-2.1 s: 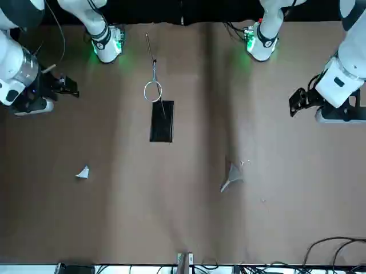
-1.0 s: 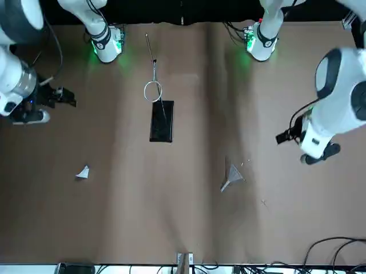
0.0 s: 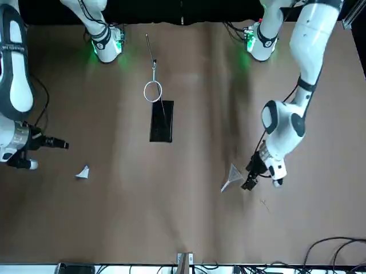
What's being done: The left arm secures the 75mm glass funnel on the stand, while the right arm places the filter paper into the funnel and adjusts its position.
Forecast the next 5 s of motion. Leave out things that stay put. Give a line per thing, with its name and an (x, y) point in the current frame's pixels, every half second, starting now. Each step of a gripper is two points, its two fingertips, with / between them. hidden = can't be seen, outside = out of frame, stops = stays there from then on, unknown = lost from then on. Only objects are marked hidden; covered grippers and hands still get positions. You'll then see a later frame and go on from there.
clear glass funnel: (233, 176) (233, 176) (233, 180) (234, 184) (235, 188) (241, 187) (241, 172) (241, 159) (240, 155) (238, 157) (234, 160)
white filter paper cone: (83, 173) (83, 173) (83, 173) (83, 173) (84, 173) (84, 172) (86, 167) (89, 160) (93, 139) (101, 120) (105, 109)
left gripper: (67, 148)/(69, 144) (67, 174)/(74, 168) (70, 178)/(78, 170) (74, 181)/(81, 170) (77, 183)/(84, 171) (81, 180)/(84, 172) (84, 176)/(87, 170) (87, 168)/(90, 163) (92, 148)/(95, 143) (103, 131)/(104, 125) (107, 122)/(108, 115)
right gripper: (249, 190)/(242, 187) (243, 191)/(237, 188) (242, 191)/(237, 188) (242, 191)/(238, 189) (243, 191)/(239, 189) (247, 189)/(245, 186) (247, 175)/(244, 170) (246, 162)/(244, 156) (243, 159)/(241, 152) (242, 158)/(240, 150) (236, 152)/(233, 146)

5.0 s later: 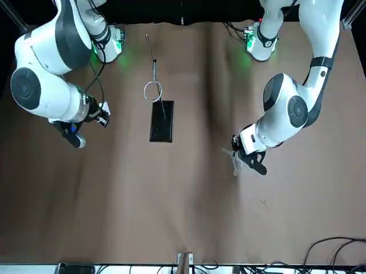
clear glass funnel: (234, 160) (230, 159) (217, 150) (204, 140) (190, 130) (166, 100) (153, 81) (146, 72) (147, 74) (149, 77) (149, 81)
white filter paper cone: (105, 109) (102, 107) (101, 106) (100, 106) (100, 105) (100, 103) (99, 101) (99, 100) (101, 97) (103, 95) (108, 93)
left gripper: (107, 122)/(108, 115) (104, 118)/(105, 113) (103, 117)/(104, 112) (103, 116)/(104, 111) (102, 115)/(104, 110) (102, 113)/(104, 108) (102, 111)/(103, 106) (101, 111)/(103, 105) (103, 108)/(104, 101) (104, 106)/(106, 100) (109, 104)/(111, 97)
right gripper: (236, 152)/(233, 146) (231, 148)/(229, 142) (220, 139)/(216, 134) (209, 131)/(203, 127) (197, 122)/(189, 119) (174, 90)/(170, 88) (160, 73)/(157, 70) (152, 64)/(149, 61) (153, 66)/(151, 63) (155, 69)/(153, 66) (155, 74)/(152, 71)

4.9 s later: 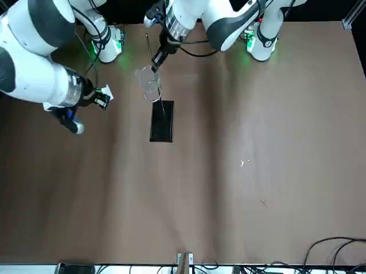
clear glass funnel: (149, 80) (150, 90) stops
white filter paper cone: (106, 94) (118, 87) (123, 86) (132, 83) (144, 83) (152, 89) stops
left gripper: (107, 104)/(110, 98) (119, 98)/(122, 91) (125, 96)/(127, 90) (135, 93)/(137, 88) (147, 93)/(150, 88) (154, 97)/(157, 93) (152, 100)/(155, 95) (130, 113)/(134, 108) (107, 125)/(110, 119) (76, 122)/(78, 117) (59, 114)/(61, 108)
right gripper: (155, 73)/(152, 70) (156, 83)/(153, 80) (156, 89)/(152, 86) (160, 100)/(156, 97) (182, 116)/(178, 114) (220, 128)/(214, 127) (260, 134)/(254, 130) (271, 135)/(266, 131) (281, 135)/(277, 132) (287, 135)/(283, 132) (294, 130)/(291, 126)

